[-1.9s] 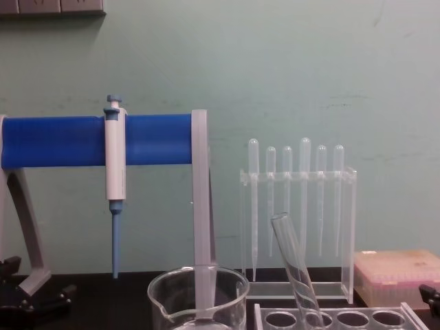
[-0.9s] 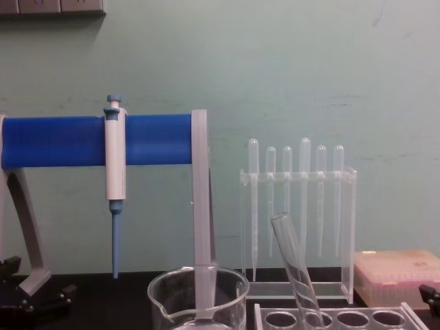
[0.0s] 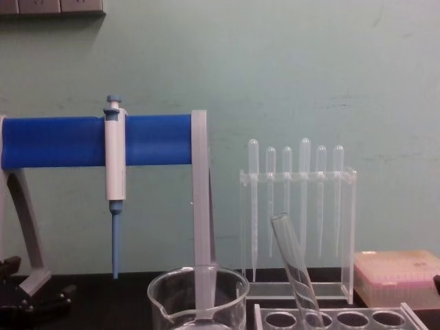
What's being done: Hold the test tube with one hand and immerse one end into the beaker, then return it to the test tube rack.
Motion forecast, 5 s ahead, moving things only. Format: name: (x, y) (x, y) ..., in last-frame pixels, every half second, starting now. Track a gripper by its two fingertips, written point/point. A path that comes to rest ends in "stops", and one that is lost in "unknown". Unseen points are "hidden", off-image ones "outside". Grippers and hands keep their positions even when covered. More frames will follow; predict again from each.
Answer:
glass test tube: (304, 294) (304, 294) (304, 294) (304, 294) (305, 287) (313, 250) (321, 214) (324, 199) stops
robot's right gripper: outside (373, 312)/(412, 259) (279, 294)/(320, 247) (256, 282)/(297, 242) (265, 273)/(288, 251) (281, 246)/(292, 238) (296, 167)/(308, 163) (302, 148)/(313, 145) stops

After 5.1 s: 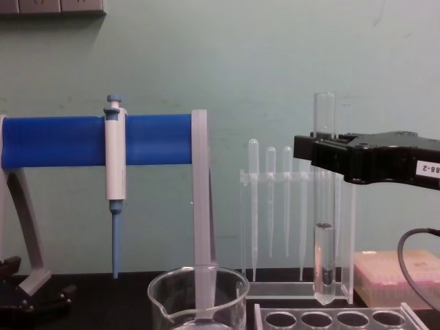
glass test tube: (324, 199) (324, 199) (324, 199) (324, 199) (324, 199) (324, 199) (310, 189) (244, 166) (204, 235) (204, 287) (204, 288)
robot's right gripper: (302, 148)/(313, 145) (302, 148)/(313, 145) (302, 148)/(313, 145) (302, 149)/(313, 145) (302, 149)/(313, 145) (302, 148)/(313, 145) (297, 142)/(308, 139) (218, 100)/(230, 99) (182, 182)/(195, 178) (182, 240)/(193, 234) (182, 242)/(194, 236)

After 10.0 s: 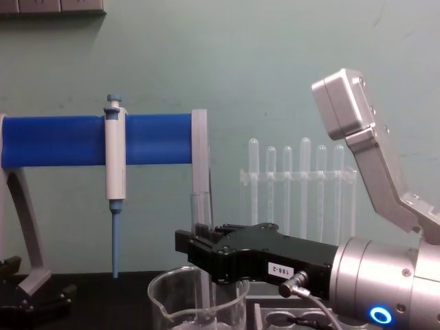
glass test tube: (204, 286) (204, 286) (204, 286) (204, 286) (204, 286) (204, 286) (204, 286) (204, 286) (204, 286) (204, 286) (198, 215)
robot's right gripper: (182, 240)/(194, 235) (182, 240)/(194, 235) (182, 240)/(194, 234) (182, 240)/(194, 235) (182, 240)/(194, 235) (182, 240)/(194, 235) (182, 240)/(194, 235) (182, 240)/(194, 235) (182, 240)/(194, 235) (182, 240)/(194, 235) (170, 181)/(183, 176)

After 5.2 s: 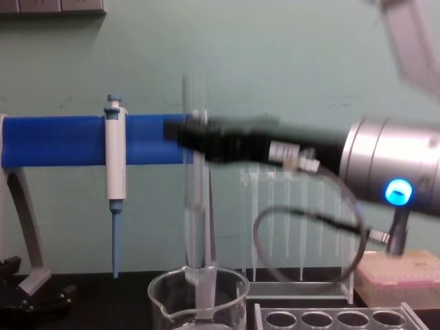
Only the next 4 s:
glass test tube: (195, 179) (288, 143) (327, 202) (323, 246) (313, 279) (306, 292) stops
robot's right gripper: (171, 136)/(184, 132) (267, 82)/(279, 80) (311, 155)/(322, 152) (300, 198)/(311, 193) (287, 243)/(298, 236) (276, 271)/(291, 258) (346, 297)/(382, 266) outside outside

